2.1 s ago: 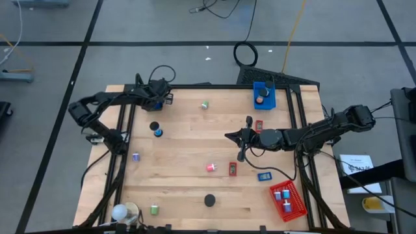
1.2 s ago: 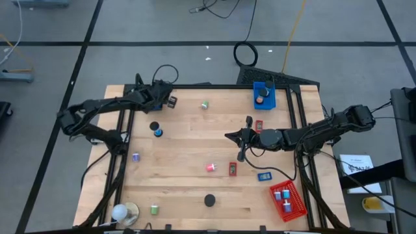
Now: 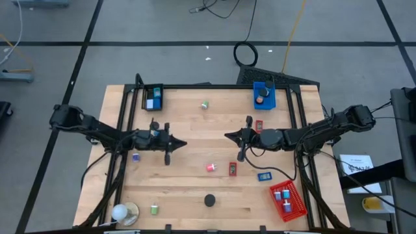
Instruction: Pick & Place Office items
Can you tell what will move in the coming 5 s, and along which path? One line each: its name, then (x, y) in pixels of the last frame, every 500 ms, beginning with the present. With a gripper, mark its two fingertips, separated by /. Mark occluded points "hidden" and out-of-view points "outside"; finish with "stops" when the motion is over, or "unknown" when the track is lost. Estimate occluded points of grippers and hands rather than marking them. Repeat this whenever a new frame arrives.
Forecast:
robot's left gripper: (187, 144)/(187, 144) (186, 146)/(186, 147) (186, 145)/(186, 147) (186, 145)/(186, 146) (186, 145)/(186, 147) (186, 145)/(186, 147) (186, 148)/(186, 149) (182, 157)/(182, 158) (170, 171)/(169, 174) (161, 186)/(159, 196) (154, 198)/(151, 211)
robot's right gripper: (225, 134)/(225, 134) (224, 133)/(224, 133) (224, 137)/(224, 137) (217, 148)/(217, 148) (206, 160)/(206, 160) (206, 167)/(206, 167) (210, 168)/(210, 168) (213, 159)/(213, 159) stops

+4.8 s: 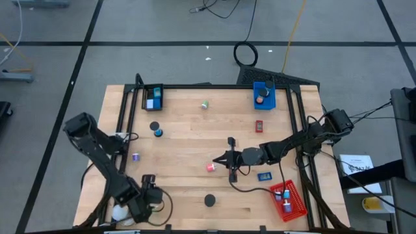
green thread spool: (154, 210) hidden hidden hidden hidden hidden hidden (172, 176) stops
robot's left gripper: (156, 194)/(154, 206) (154, 203)/(150, 215) (156, 203)/(154, 215) (158, 203)/(156, 212) (166, 189)/(165, 198) (175, 171)/(173, 180) (170, 167)/(169, 178) (171, 175)/(174, 187) (176, 174)/(181, 183) (177, 172)/(184, 183) (175, 178)/(178, 188)

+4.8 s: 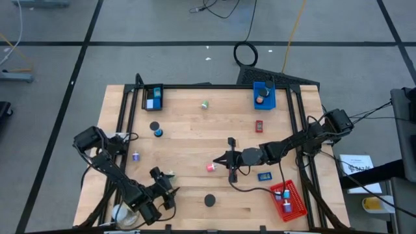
green thread spool: (172, 176) (172, 176) (172, 175) (172, 175) (173, 174) (173, 174) (173, 174) (178, 168) (191, 159) (201, 157) (205, 156)
robot's left gripper: (175, 175)/(179, 186) (174, 181)/(177, 191) (172, 184)/(174, 187) (172, 187)/(174, 191) (166, 177)/(173, 186) (170, 167)/(179, 175) (169, 171)/(173, 176) (178, 165)/(181, 170) (189, 153)/(193, 158) (203, 156)/(205, 161) (205, 154)/(207, 159)
robot's right gripper: (213, 161)/(213, 161) (213, 161)/(213, 161) (213, 161)/(213, 161) (213, 161)/(213, 161) (213, 161)/(213, 161) (213, 161)/(213, 161) (213, 161)/(213, 161) (209, 153)/(210, 151) (202, 157)/(205, 149) (201, 161)/(202, 152) (200, 160)/(201, 155)

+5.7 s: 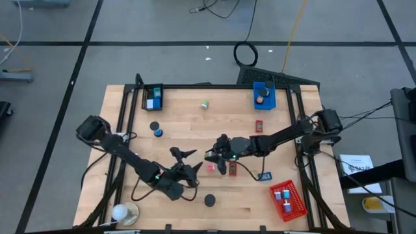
green thread spool: (209, 155) (232, 141) hidden hidden hidden hidden hidden hidden hidden (281, 210) (281, 210)
robot's left gripper: (197, 149)/(203, 161) (201, 156)/(202, 159) (205, 160)/(205, 161) (205, 158)/(205, 158) (205, 157)/(205, 158) (205, 157)/(204, 158) (204, 157)/(204, 158) (204, 157)/(204, 158) (205, 152)/(205, 152) (204, 156)/(204, 156) (200, 160)/(200, 160)
robot's right gripper: (205, 158)/(206, 153) (225, 143)/(227, 138) (237, 146)/(240, 141) (259, 164)/(263, 160) (282, 190)/(286, 186) (285, 207)/(288, 202) (281, 211)/(285, 205) (284, 213)/(287, 208) (278, 204)/(278, 204) (244, 172)/(244, 172) (228, 157)/(228, 157)

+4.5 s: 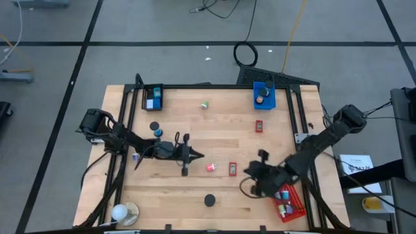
small red box: (259, 126) (259, 126) (259, 126) (259, 126) (257, 126) (248, 127) (232, 132) (222, 140) (218, 143) (215, 145) (212, 143)
robot's left gripper: (204, 156)/(204, 156) (200, 160)/(200, 160) (199, 157)/(199, 158) (199, 157)/(199, 157) (199, 157)/(199, 157) (200, 151)/(200, 151) (197, 150)/(197, 151) (201, 142)/(199, 153) (213, 138)/(211, 153) (214, 137)/(212, 151) (216, 141)/(215, 152)
robot's right gripper: (244, 172)/(244, 172) (228, 157)/(228, 157) (233, 142)/(236, 139) (256, 128)/(266, 125) (256, 126)/(263, 125) (247, 128)/(252, 126) (231, 134)/(234, 130) (224, 143)/(226, 137) (219, 146)/(219, 140) (217, 150)/(217, 143) (215, 151)/(215, 144)

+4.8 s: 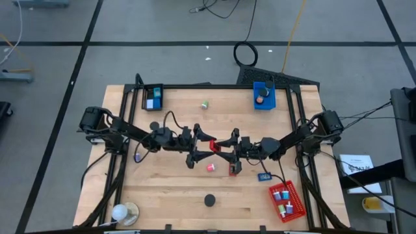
small red box: (214, 146) (208, 140) (203, 134) (198, 129) (162, 117) (146, 103) hidden hidden hidden hidden (149, 102)
robot's left gripper: (216, 140)/(214, 153) (216, 142)/(215, 149) (215, 135)/(215, 142) (199, 123)/(201, 131) (159, 110)/(162, 116) (149, 96)/(154, 100) (146, 93)/(152, 95) (147, 95)/(152, 96) (146, 95)/(154, 96) (174, 109)/(174, 109) (186, 127)/(186, 127)
robot's right gripper: (215, 151)/(215, 144) (215, 151)/(215, 144) (213, 150)/(215, 139) (213, 146)/(215, 135) (214, 143)/(214, 140) (214, 142)/(214, 141) (214, 142)/(214, 142) (214, 142)/(214, 142) (214, 141)/(214, 141) (214, 133)/(214, 133) (214, 130)/(214, 130)

